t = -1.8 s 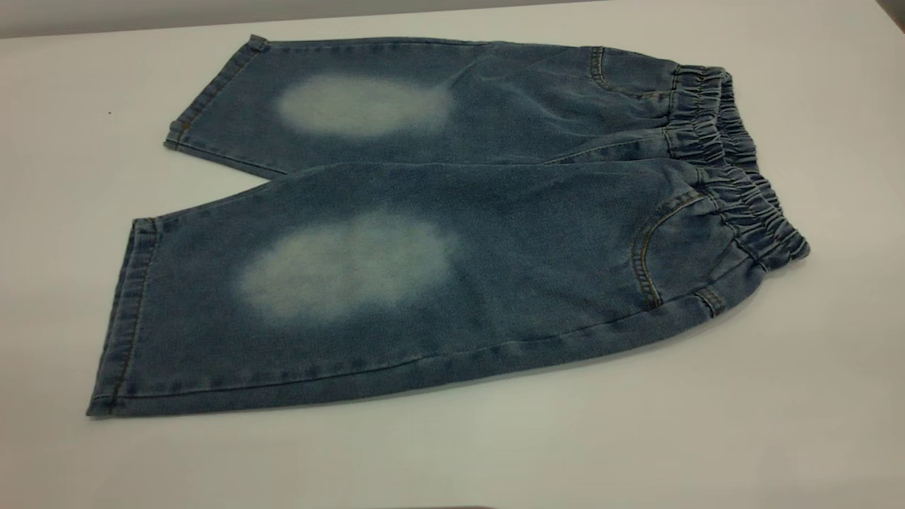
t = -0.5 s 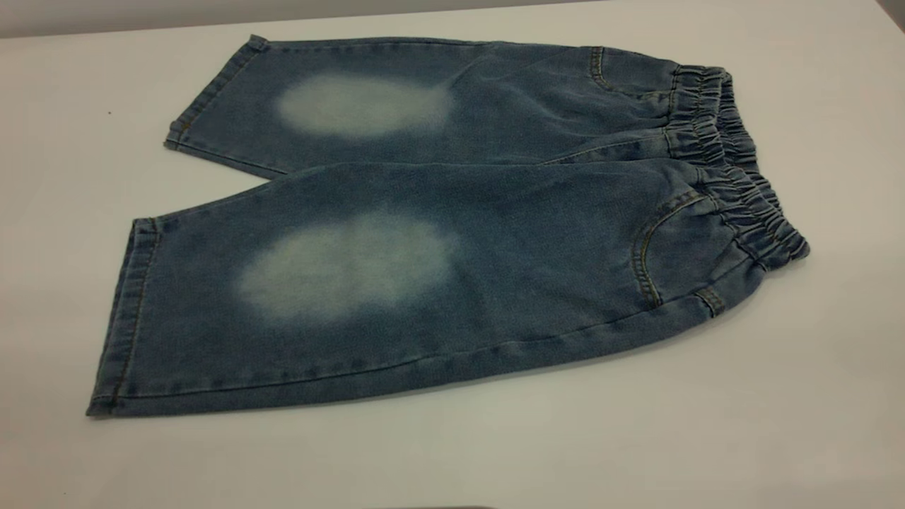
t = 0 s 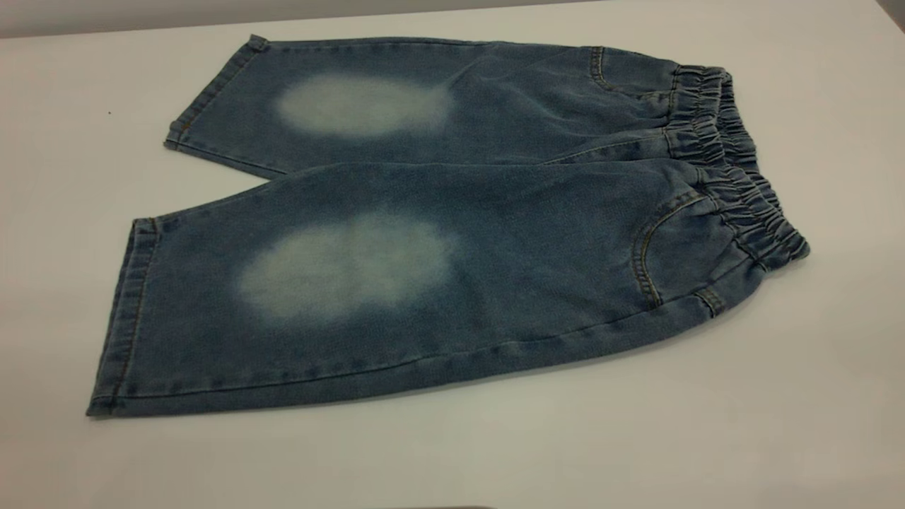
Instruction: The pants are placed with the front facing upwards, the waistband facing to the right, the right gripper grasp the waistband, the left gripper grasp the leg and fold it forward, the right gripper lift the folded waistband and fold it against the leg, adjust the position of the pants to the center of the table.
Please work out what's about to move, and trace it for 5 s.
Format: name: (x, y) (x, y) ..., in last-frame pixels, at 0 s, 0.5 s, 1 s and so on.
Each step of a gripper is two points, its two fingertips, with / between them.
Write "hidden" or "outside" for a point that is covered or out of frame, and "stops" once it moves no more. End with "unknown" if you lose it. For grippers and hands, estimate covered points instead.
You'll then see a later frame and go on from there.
right gripper: outside outside outside (804, 28)/(895, 70) (814, 115)/(894, 171) (793, 187)/(863, 246) (770, 208)/(831, 266) (736, 194)/(785, 256) (700, 167)/(740, 234) (701, 153)/(736, 208) (717, 202)/(731, 223)

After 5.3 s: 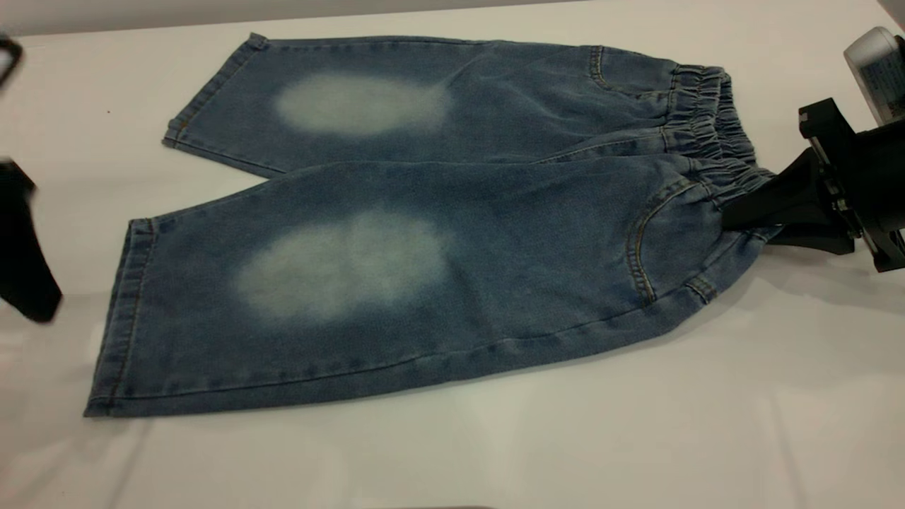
blue denim pants: (438, 215) (438, 215) (439, 212) (442, 205) (464, 134) (492, 114) (531, 106) (555, 109) (557, 111) (559, 110) (568, 102)
left gripper: (48, 315)/(0, 325) (121, 388)/(27, 393) (143, 386)/(72, 388) (111, 352)/(87, 355) (69, 152)/(54, 155) (127, 69)/(115, 73) (211, 59)/(201, 63) (275, 64)/(265, 67) (294, 66)/(284, 69) (296, 70)/(287, 72) (299, 58)/(289, 60)
right gripper: (721, 213)/(730, 226) (721, 214)/(730, 227) (723, 208)/(732, 221) (729, 190)/(737, 203) (777, 65)/(784, 77) (798, 49)/(805, 60) (808, 39)/(815, 50) (800, 36)/(808, 48) (777, 34)/(809, 67) (764, 13)/(801, 46) (774, 0)/(793, 9)

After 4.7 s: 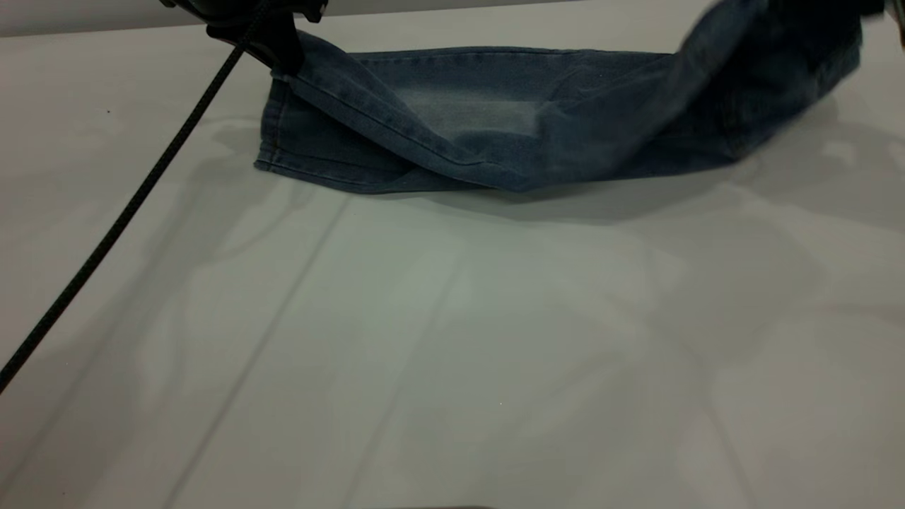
blue denim pants: (560, 107) (572, 99) (574, 99) (580, 103) (584, 105) (585, 105) (585, 105) (585, 98) (575, 97) stops
left gripper: (297, 71)/(287, 73) (300, 50)/(290, 53) (314, 31)/(304, 34) (326, 35)/(308, 35) (322, 18)/(280, 17) (322, 4)/(261, 0) (346, 17)/(285, 11) (359, 26)/(297, 19) (359, 24)/(297, 17) (364, 47)/(304, 39) (367, 61)/(308, 53)
right gripper: (764, 0)/(795, 24) (780, 0)/(792, 1) (782, 18)/(798, 30) (777, 6)/(819, 50) outside (851, 0)/(861, 81) (770, 15)/(803, 75) (712, 13)/(738, 38) (724, 2)/(731, 10) (782, 12)/(819, 62) (813, 54)/(866, 124)

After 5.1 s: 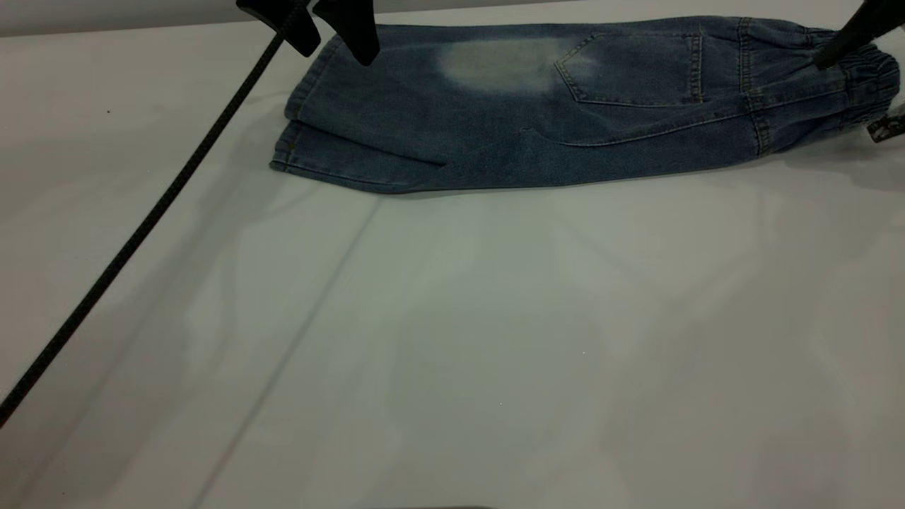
blue denim pants: (570, 100) (570, 100) (563, 96) (508, 96) (481, 100) (477, 108) (468, 111) (436, 116) (423, 117) (426, 116) (414, 120)
left gripper: (368, 62)/(308, 54) (372, 62)/(311, 55) (412, 56)/(350, 46) (507, 81)/(449, 58) (537, 115)/(504, 99) (547, 125)/(505, 106) (413, 98)/(356, 83) (366, 127)/(307, 112) (378, 140)/(321, 126) (272, 34)/(216, 24) outside
right gripper: (816, 62)/(870, 133) (810, 73)/(867, 136) (805, 68)/(825, 85) (727, 9)/(738, 17) outside outside outside outside outside outside (334, 20)/(342, 33)

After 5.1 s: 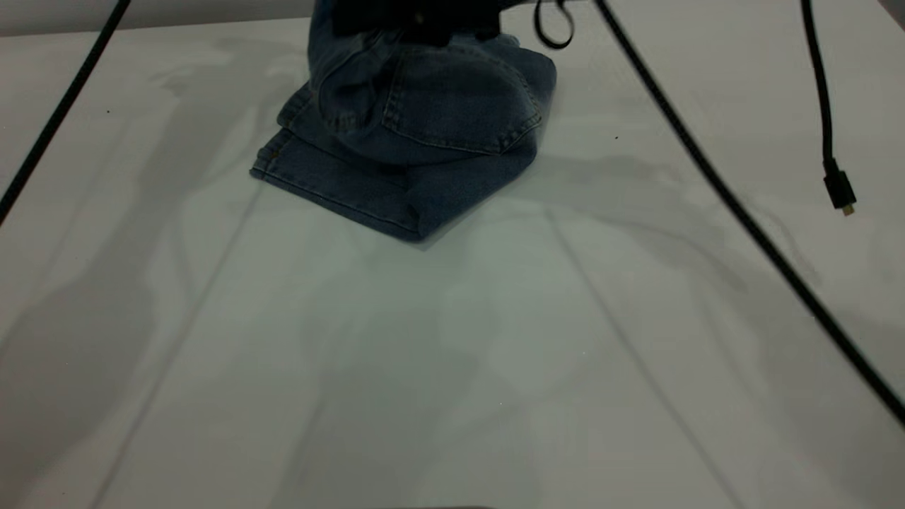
blue denim pants: (410, 122) (378, 123) (378, 123) (378, 123) (376, 123) (423, 143) (431, 141) stops
left gripper: outside outside outside (357, 105)/(340, 83) (373, 141)/(356, 113) (443, 148)/(388, 128) (453, 67)/(393, 42) outside outside outside outside
right gripper: (334, 20)/(342, 33) (290, 7)/(366, 51) (441, 0)/(505, 12) (556, 0)/(620, 34) (568, 0)/(631, 34) (601, 0)/(662, 23) outside outside outside outside outside

